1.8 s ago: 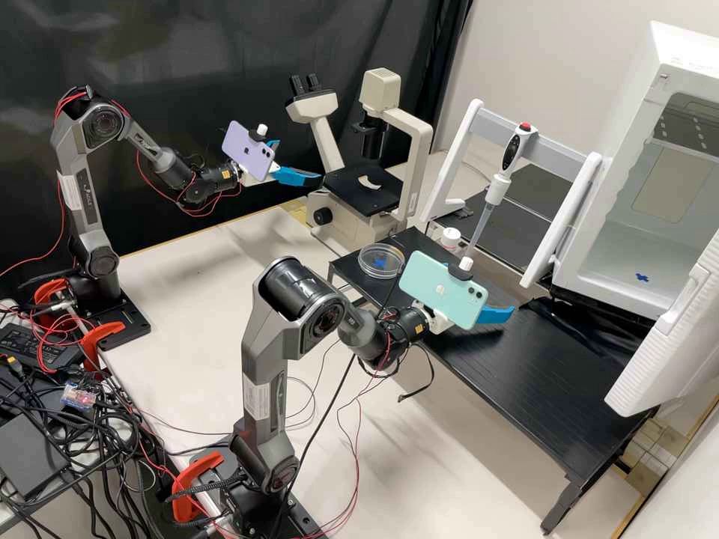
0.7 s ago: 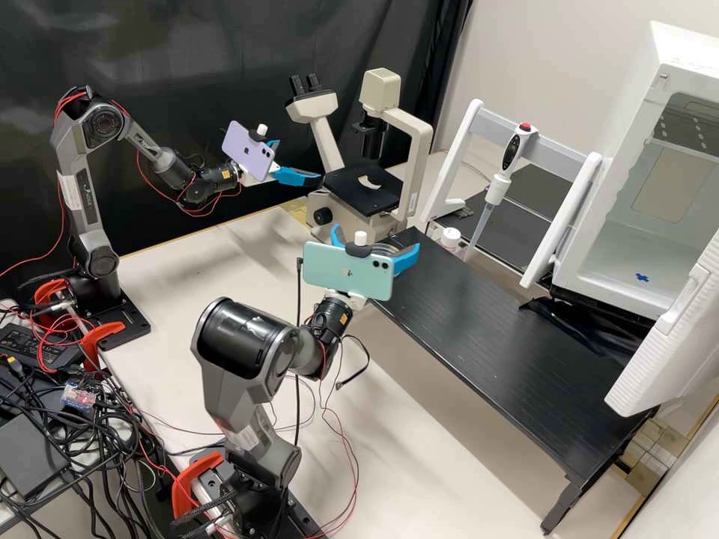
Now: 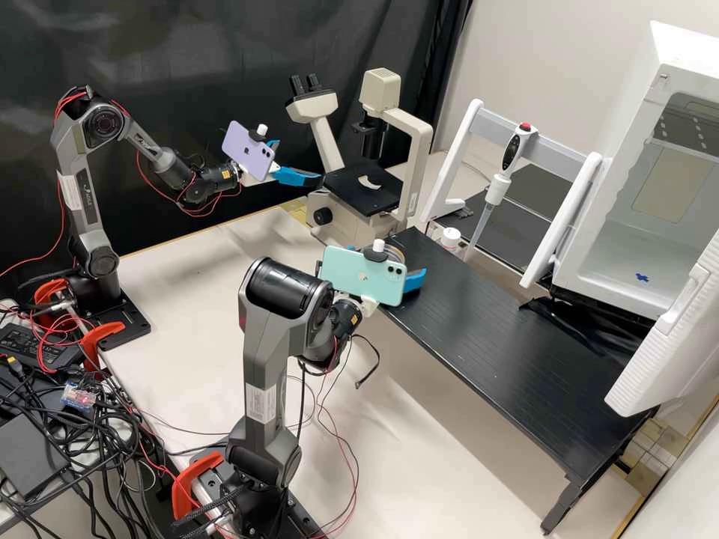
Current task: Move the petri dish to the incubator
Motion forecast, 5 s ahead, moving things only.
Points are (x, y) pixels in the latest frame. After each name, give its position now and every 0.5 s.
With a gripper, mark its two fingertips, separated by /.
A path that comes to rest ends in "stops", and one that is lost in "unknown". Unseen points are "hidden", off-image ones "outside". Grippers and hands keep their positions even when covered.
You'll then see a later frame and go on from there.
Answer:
clear petri dish: (381, 260) (381, 260) (383, 259) (386, 258) (401, 269) (415, 281) (511, 287) (570, 291) hidden (634, 264) (638, 263)
robot's right gripper: (421, 275)/(358, 253) (410, 274)/(370, 259) (409, 276)/(370, 261) (409, 276)/(370, 261) (409, 276)/(369, 261) (439, 291)/(398, 272) (545, 307)/(502, 276) (634, 309)/(590, 275) (673, 283)/(631, 250) (664, 278)/(623, 249) (662, 284)/(622, 256)

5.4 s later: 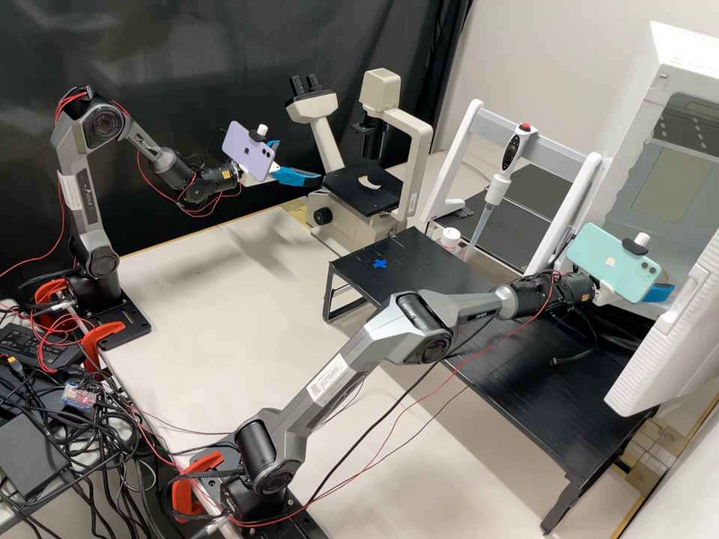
robot's right gripper: (666, 299)/(627, 268) (668, 313)/(629, 281) (664, 310)/(624, 278) (668, 311)/(611, 268) (668, 315)/(605, 269) (647, 331)/(587, 278) (581, 375)/(521, 315) (495, 354)/(427, 305) (487, 372)/(428, 308) (484, 286)/(411, 242) (455, 234)/(386, 204)

